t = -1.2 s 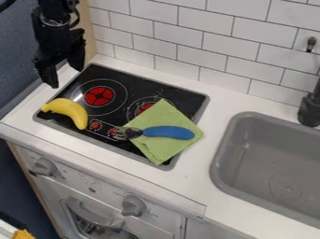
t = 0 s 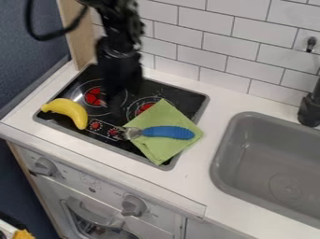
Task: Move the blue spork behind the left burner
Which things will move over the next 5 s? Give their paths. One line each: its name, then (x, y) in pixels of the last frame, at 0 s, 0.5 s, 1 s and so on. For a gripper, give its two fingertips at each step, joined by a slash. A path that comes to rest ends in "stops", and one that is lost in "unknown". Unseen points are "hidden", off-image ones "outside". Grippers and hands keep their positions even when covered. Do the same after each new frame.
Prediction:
blue-handled spork: (154, 133) (154, 133) (154, 133) (157, 133) (156, 131) (137, 106) (119, 82) (111, 72) (111, 71) (113, 69) (113, 72)
black robot gripper: (113, 115)/(136, 95) (135, 130)/(157, 111) (151, 145)/(173, 126) (156, 143)/(165, 131) (154, 138)/(162, 129) (136, 114)/(143, 105) (117, 90)/(124, 81) (110, 80)/(116, 71) (110, 79)/(116, 71) (110, 79)/(119, 68) (110, 81)/(124, 67)

